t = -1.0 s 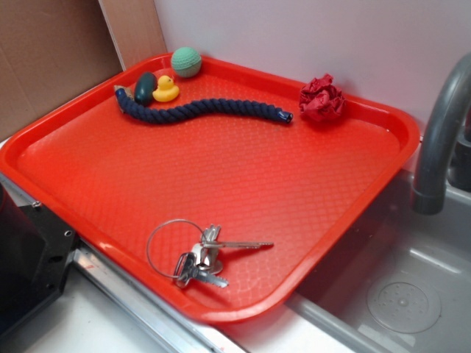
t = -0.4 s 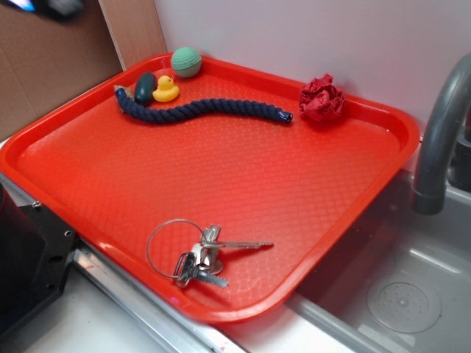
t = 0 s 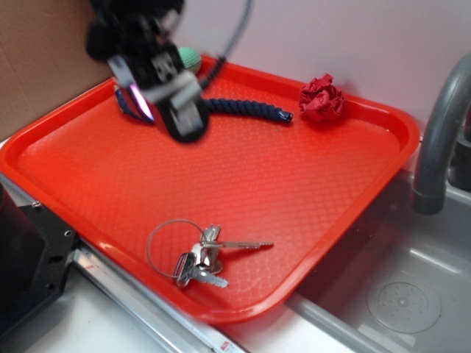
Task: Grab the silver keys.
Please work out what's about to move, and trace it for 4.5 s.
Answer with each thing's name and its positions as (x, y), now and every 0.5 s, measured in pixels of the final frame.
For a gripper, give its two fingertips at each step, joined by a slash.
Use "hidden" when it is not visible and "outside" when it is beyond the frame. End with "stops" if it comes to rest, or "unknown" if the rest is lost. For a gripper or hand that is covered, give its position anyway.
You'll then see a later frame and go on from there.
silver keys on a wire ring: (202, 255) (202, 255) (202, 255) (202, 255) (202, 255) (202, 255) (202, 255) (189, 231) (110, 101) (43, 31)
robot's right gripper: (159, 114)/(187, 127) (176, 177)/(184, 220) (140, 170)/(141, 216) (146, 174)/(150, 219) (152, 185)/(156, 231) (176, 218)/(182, 263) (194, 248)/(197, 268) (193, 226)/(195, 236) (125, 82)/(129, 85) outside

